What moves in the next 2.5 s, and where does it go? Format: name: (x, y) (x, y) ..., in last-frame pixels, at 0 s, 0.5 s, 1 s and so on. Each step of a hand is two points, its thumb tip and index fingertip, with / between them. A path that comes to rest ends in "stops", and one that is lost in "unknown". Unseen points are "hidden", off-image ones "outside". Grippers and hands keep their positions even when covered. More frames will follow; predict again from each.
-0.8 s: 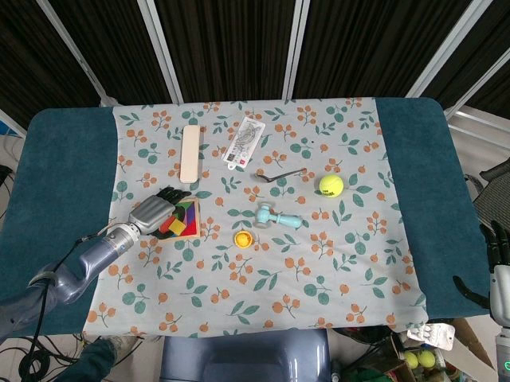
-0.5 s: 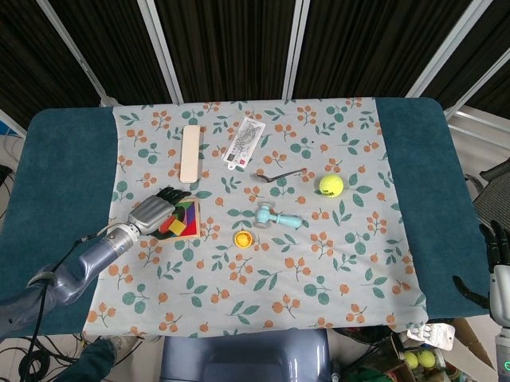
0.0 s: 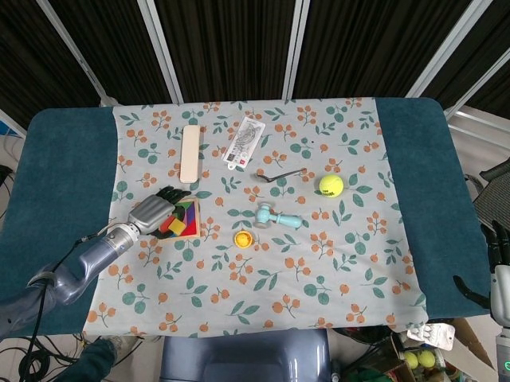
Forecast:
left robot hand: (171, 232)/(181, 220) (172, 233)/(181, 220) (173, 233)/(182, 220) (174, 233)/(185, 216) (175, 232)/(186, 212) (160, 222)/(179, 188)

